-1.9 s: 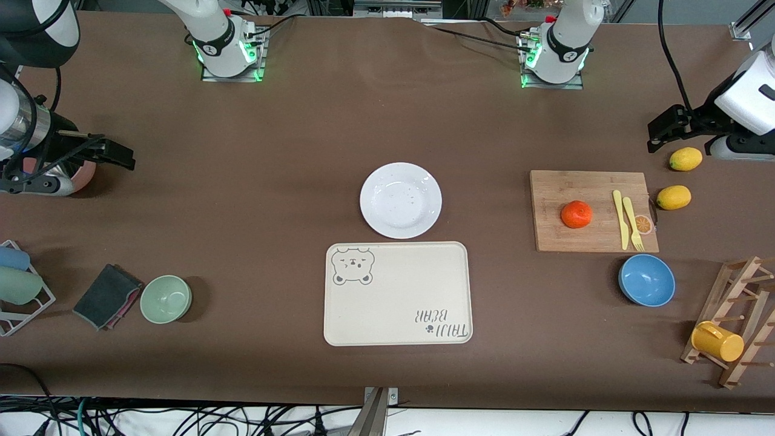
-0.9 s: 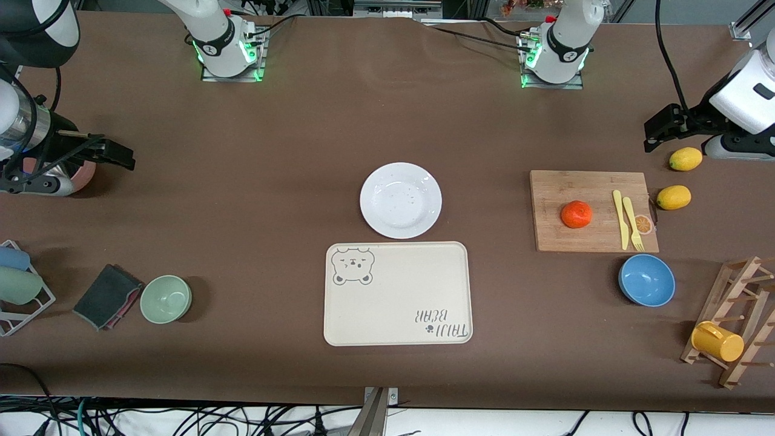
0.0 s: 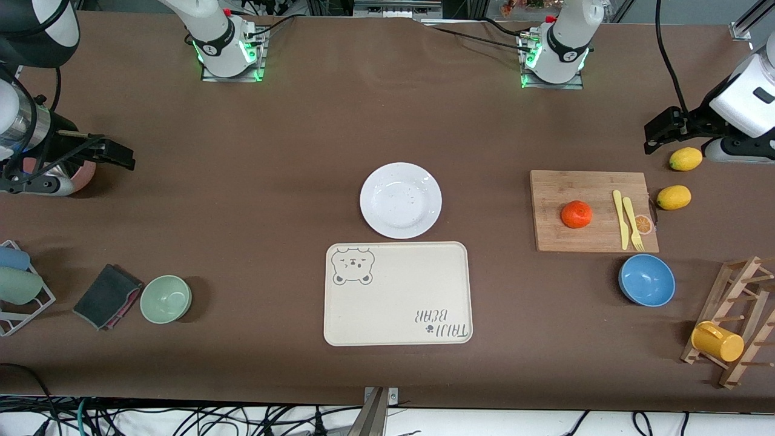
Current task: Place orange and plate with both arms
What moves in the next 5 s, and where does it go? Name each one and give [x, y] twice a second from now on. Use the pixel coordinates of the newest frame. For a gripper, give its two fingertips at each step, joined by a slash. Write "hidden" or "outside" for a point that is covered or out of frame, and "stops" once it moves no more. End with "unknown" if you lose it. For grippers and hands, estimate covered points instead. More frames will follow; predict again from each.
robot's left gripper: [648, 149]/[701, 152] [652, 150]/[704, 152] [660, 153]/[712, 154] [660, 154]/[711, 155] [659, 154]/[711, 155] [658, 155]/[710, 156] [630, 173]/[676, 173] [604, 186]/[644, 187] [594, 198]/[630, 198] [578, 209]/[612, 210] [567, 210]/[599, 210]

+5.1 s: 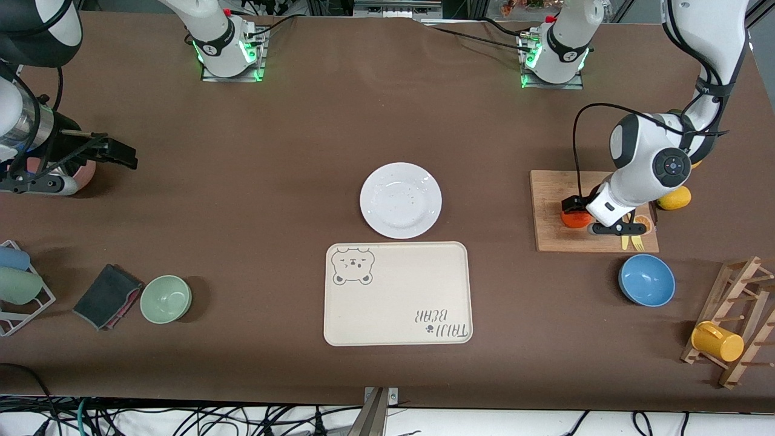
orange: [576, 214] [576, 214] [576, 215] [562, 214] [493, 200] [424, 184] [403, 188] stops
robot's left gripper: [566, 211]/[598, 211] [562, 215]/[592, 216] [564, 216]/[588, 216] [556, 216]/[582, 218] [484, 200]/[510, 203] [401, 179]/[425, 181] [392, 187]/[416, 187] [389, 189]/[412, 189] [388, 191]/[417, 190] [469, 209]/[501, 201] [567, 223]/[595, 206]
robot's right gripper: [88, 161]/[133, 165] [88, 161]/[133, 165] [88, 161]/[133, 165] [88, 161]/[133, 164] [89, 161]/[133, 164] [89, 161]/[134, 164] [89, 161]/[134, 164] [89, 161]/[134, 164] [133, 171]/[172, 172] [242, 204]/[271, 205] [297, 208]/[322, 209]

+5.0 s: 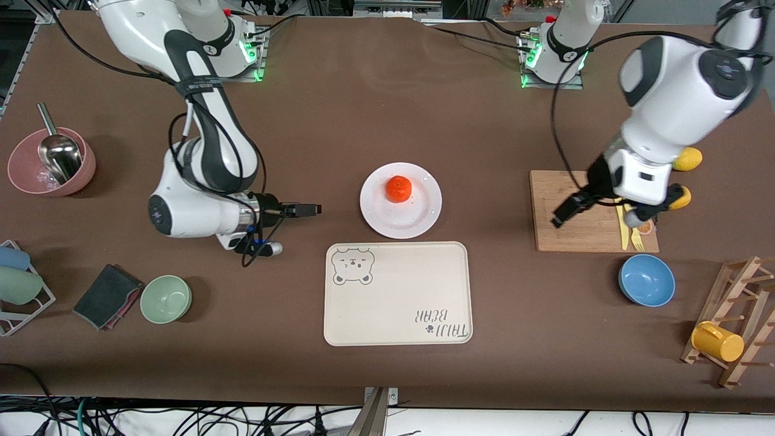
orange: [398, 189] [398, 189] [398, 189] [398, 189] [398, 189] [400, 189] [404, 192] [408, 206] [411, 220] [414, 238] [410, 275]
white plate: [401, 200] [401, 200] [401, 200] [401, 200] [401, 200] [403, 200] [406, 201] [406, 208] [407, 215] [406, 225] [403, 261]
robot's left gripper: [558, 223]/[587, 206] [651, 206]/[686, 191] [677, 171]/[717, 155] [662, 173]/[701, 159] [660, 173]/[699, 159] [658, 164]/[697, 150] [656, 161]/[698, 148] [664, 165]/[707, 152] [665, 170]/[708, 156] stops
robot's right gripper: [294, 208]/[319, 209] [329, 198]/[349, 197] [341, 195]/[359, 193] [351, 198]/[370, 197] [359, 201]/[374, 200] [363, 201]/[373, 201] [368, 201]/[369, 201] [369, 202]/[370, 202] [371, 209]/[372, 208] [366, 218]/[367, 218] [361, 252]/[362, 251]

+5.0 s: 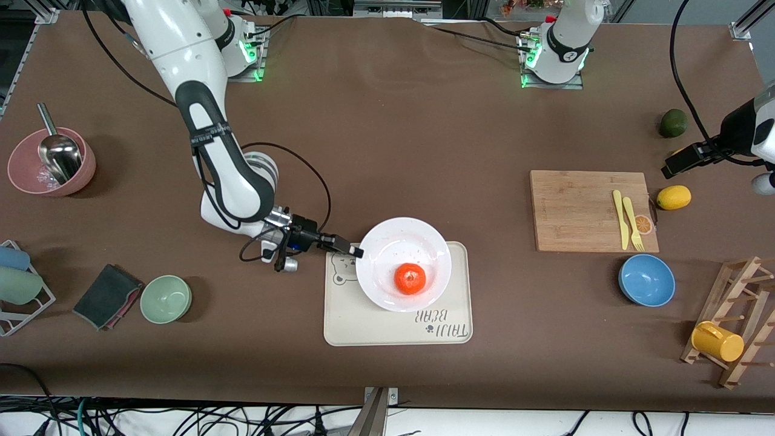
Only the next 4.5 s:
orange: [409, 279] [402, 299] stops
white plate: [403, 264] [397, 286] stops
robot's right gripper: [361, 254]/[362, 254] [356, 274]/[357, 274] [355, 275]/[355, 275] [354, 274]/[359, 275] [348, 278]/[358, 278] [337, 276]/[351, 274] [285, 247]/[311, 241] [199, 217]/[231, 210] [143, 192]/[184, 185] [111, 170]/[158, 170]

